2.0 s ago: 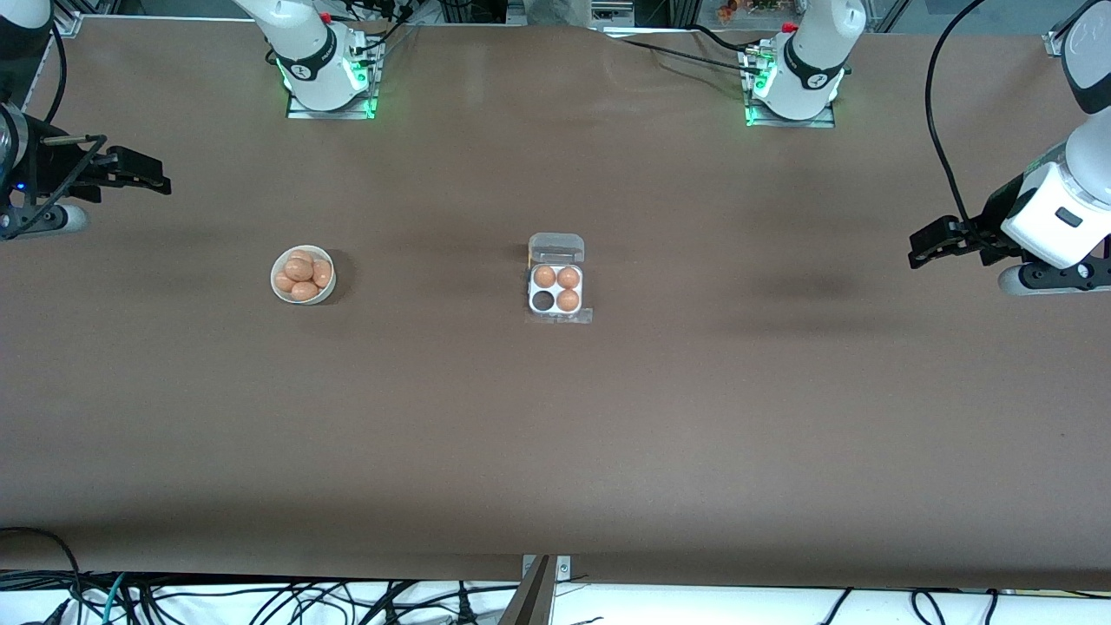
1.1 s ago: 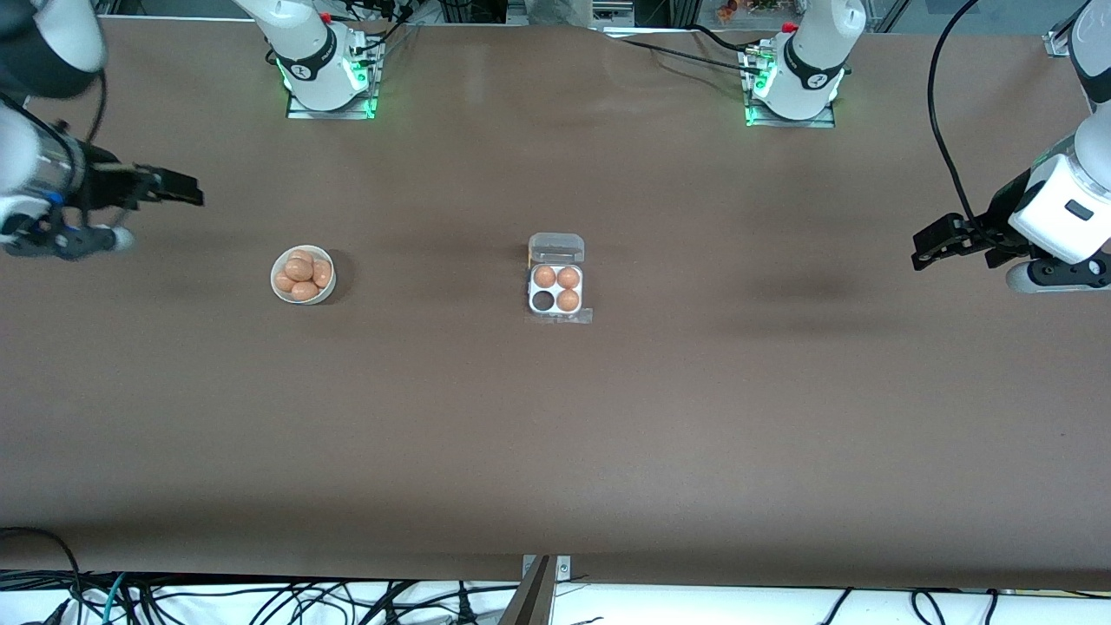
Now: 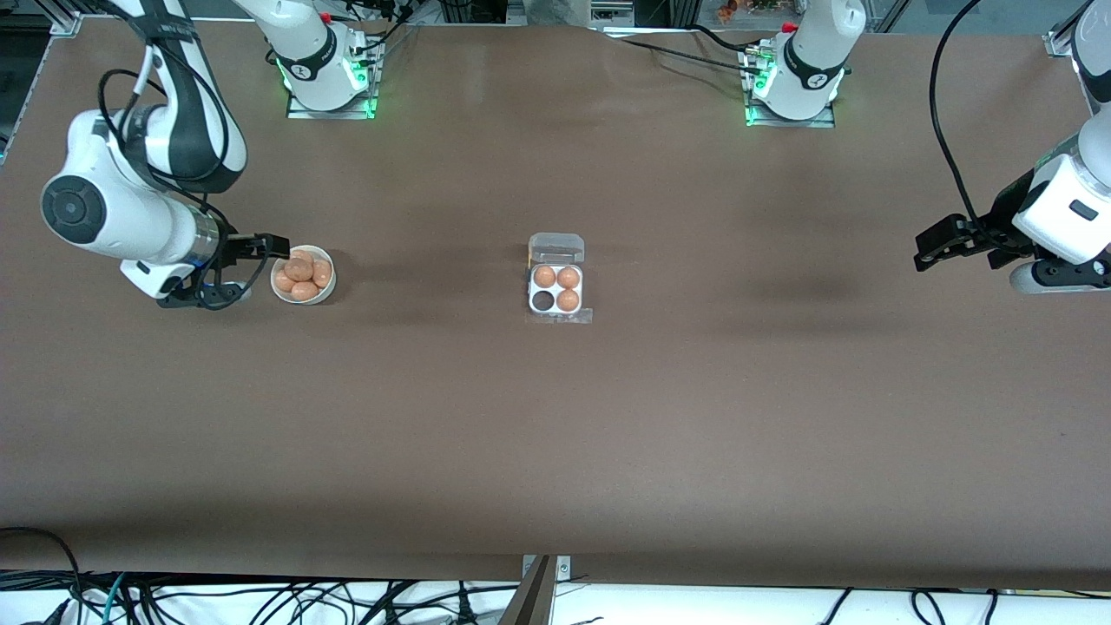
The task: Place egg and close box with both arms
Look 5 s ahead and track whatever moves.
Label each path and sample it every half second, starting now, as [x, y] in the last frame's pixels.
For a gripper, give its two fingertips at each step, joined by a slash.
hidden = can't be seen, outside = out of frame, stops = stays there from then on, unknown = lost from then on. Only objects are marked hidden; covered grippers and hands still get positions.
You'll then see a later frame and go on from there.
robot's right gripper: [235, 260]/[284, 255] [258, 269]/[304, 264] [272, 275]/[316, 273] [288, 275]/[311, 274] [288, 274]/[311, 273] [250, 260]/[276, 258] [181, 245]/[212, 244] [241, 255]/[271, 254] [383, 283]/[411, 284] [470, 293]/[496, 294] [504, 293]/[529, 293]

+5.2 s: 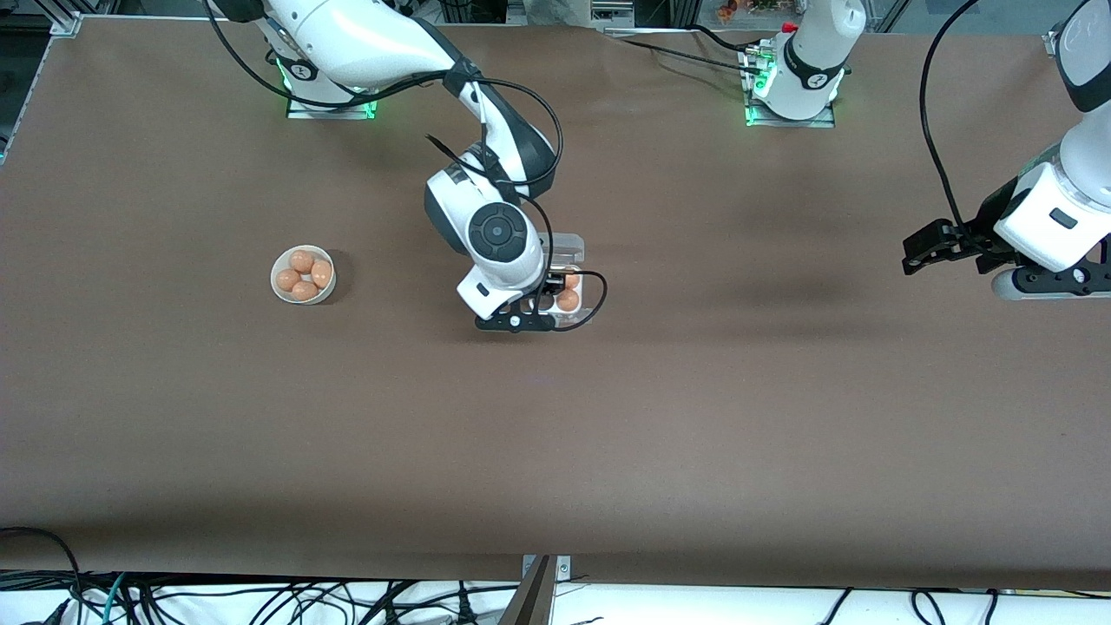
robot's left gripper: [908, 267]/[976, 265] [905, 268]/[973, 266] [886, 266]/[954, 267] [807, 251]/[872, 258] [676, 218]/[711, 218] [614, 190]/[615, 190] [575, 206]/[576, 205] [559, 228]/[559, 228] [573, 257]/[585, 255] [671, 320]/[725, 305] [745, 344]/[807, 331]
robot's right gripper: [515, 292]/[540, 293] [526, 297]/[550, 298] [523, 298]/[557, 299] [506, 299]/[553, 300] [405, 295]/[458, 294] [240, 266]/[297, 265] [148, 247]/[207, 245] [128, 238]/[185, 235] [106, 233]/[164, 231] [100, 225]/[160, 223] [100, 223]/[162, 220]

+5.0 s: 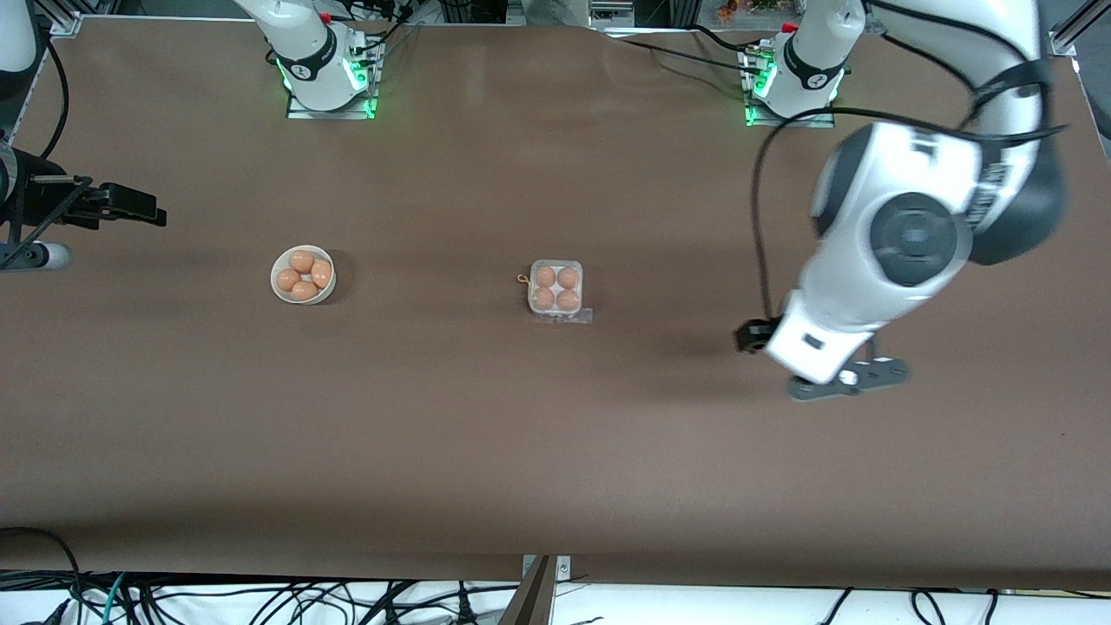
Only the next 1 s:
robot's left gripper: [758, 346]/[821, 335] [909, 314]/[982, 309] [956, 257]/[1027, 254]

